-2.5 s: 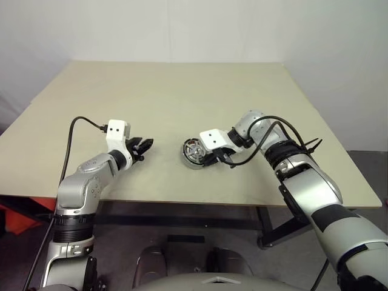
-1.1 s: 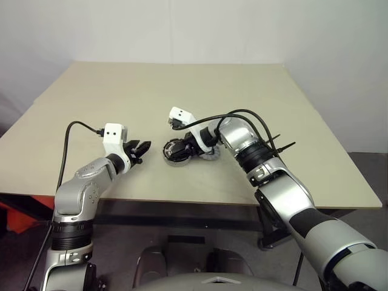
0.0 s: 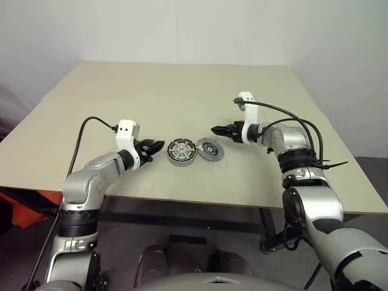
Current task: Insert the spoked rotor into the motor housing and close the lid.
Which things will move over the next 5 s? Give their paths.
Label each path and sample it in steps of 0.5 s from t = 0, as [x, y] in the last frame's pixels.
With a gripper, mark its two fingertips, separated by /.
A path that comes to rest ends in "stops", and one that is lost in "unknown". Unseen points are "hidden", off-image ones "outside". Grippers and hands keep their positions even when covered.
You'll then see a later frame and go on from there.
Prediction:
round grey lid: [210, 149] [207, 142] [208, 144] [209, 144] [208, 144] [208, 145] [207, 146] [204, 146] [204, 145] [206, 143] [205, 139]
left gripper: [164, 141]/[155, 140] [171, 144]/[166, 143] [178, 141]/[174, 142] [180, 136]/[175, 138] [185, 143]/[181, 141] [184, 143]/[181, 142] [183, 144]/[180, 144] stops
right gripper: [211, 129]/[216, 127] [209, 132]/[214, 131] [209, 134]/[213, 132] [209, 134]/[213, 132] [213, 134]/[215, 131] [233, 140]/[224, 128] [232, 155]/[224, 142] [221, 157]/[215, 144] [212, 154]/[204, 142] [209, 151]/[204, 137] [209, 141]/[212, 138]

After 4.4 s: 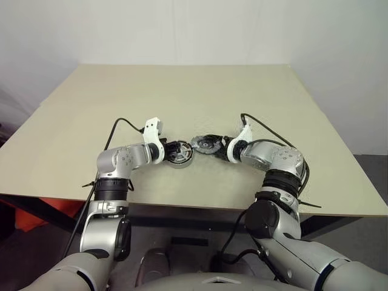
round grey lid: [206, 144] [205, 140] [204, 138] [201, 136] [197, 137] [193, 137] [195, 136] [198, 135] [204, 134] [206, 136] [209, 141]
right gripper: [209, 153]/[203, 137] [209, 143]/[210, 138] [207, 138]/[210, 136] [204, 135]/[208, 133] [200, 135]/[203, 133] [195, 135]/[198, 133] [194, 134]/[196, 131] [198, 138]/[197, 132] [202, 149]/[204, 133] [200, 153]/[206, 135] [205, 151]/[213, 136]

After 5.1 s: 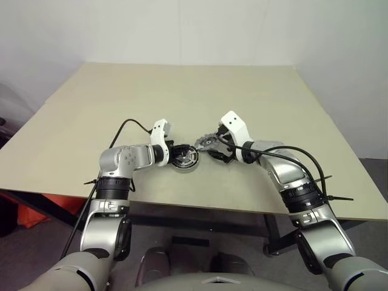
round grey lid: [209, 142] [209, 142] [207, 140] [205, 137] [202, 136] [201, 134] [193, 135] [183, 136] [180, 138] [180, 143] [180, 144]
left gripper: [190, 147]/[186, 145] [191, 144]/[187, 142] [192, 143]/[188, 141] [191, 142]/[187, 141] [191, 142]/[187, 141] [191, 142]/[187, 141] [187, 142]/[183, 140] [184, 141]/[181, 140] [173, 143]/[169, 142] [161, 150]/[156, 148] [156, 151]/[151, 149]
right gripper: [207, 151]/[215, 136] [204, 155]/[213, 139] [202, 150]/[215, 140] [200, 147]/[216, 141] [190, 144]/[207, 139] [187, 139]/[204, 136] [185, 137]/[199, 135] [182, 136]/[195, 134] [182, 138]/[196, 134] [186, 143]/[199, 136] [192, 157]/[203, 142]

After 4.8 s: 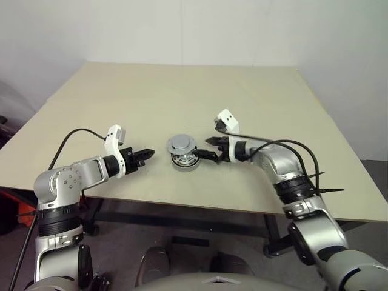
round metal motor housing: [186, 158] [185, 157] [184, 157] [184, 157] [183, 157] [183, 157] [182, 158] [180, 157] [177, 155] [173, 153] [173, 152]
spoked rotor: [185, 156] [184, 155] [184, 155] [184, 155] [183, 155] [183, 155] [182, 156] [180, 155] [176, 153] [173, 151] [172, 150]
left gripper: [155, 151]/[150, 150] [157, 150]/[152, 149] [157, 149]/[152, 148] [156, 149]/[151, 148] [153, 149]/[148, 148] [150, 150]/[146, 148] [149, 150]/[145, 149] [148, 150]/[144, 149] [147, 149]/[143, 148] stops
right gripper: [191, 152]/[205, 141] [194, 164]/[199, 143] [193, 170]/[196, 148] [191, 165]/[194, 154] [187, 166]/[190, 160] [184, 171]/[189, 159] [183, 174]/[192, 154] [178, 167]/[189, 147] [173, 152]/[183, 139] [167, 138]/[176, 132] [164, 135]/[175, 128]

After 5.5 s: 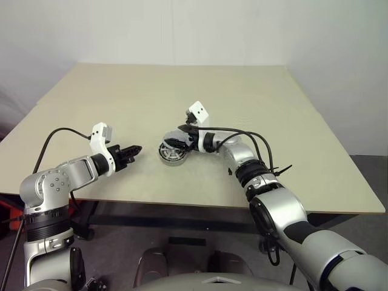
round grey lid: [177, 139] [177, 139] [176, 140] [175, 140] [174, 141] [174, 141] [174, 140] [172, 143] [171, 146] [171, 150] [172, 151]
left gripper: [142, 147]/[138, 146] [143, 148]/[139, 147] [143, 149]/[139, 148] [144, 149]/[139, 148] [143, 149]/[139, 148] [143, 147]/[138, 147] [142, 147]/[137, 146] [137, 147]/[133, 146] [131, 147]/[127, 146] stops
right gripper: [164, 141]/[177, 127] [164, 140]/[178, 127] [165, 140]/[179, 128] [165, 141]/[179, 129] [165, 143]/[179, 131] [166, 143]/[179, 132] [168, 142]/[180, 132] [167, 146]/[177, 134] [167, 150]/[175, 135] [167, 155]/[174, 140] [168, 155]/[175, 140]

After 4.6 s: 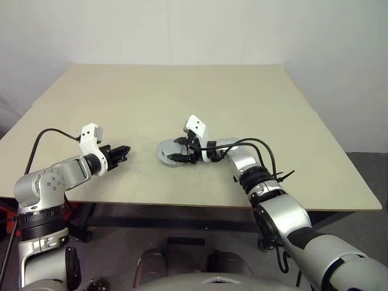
left gripper: [130, 147]/[126, 146] [131, 147]/[127, 146] [131, 147]/[127, 146] [131, 147]/[127, 147] [132, 148]/[127, 147] [132, 148]/[128, 147] [144, 148]/[140, 146] [164, 147]/[160, 146] [173, 146]/[169, 145] stops

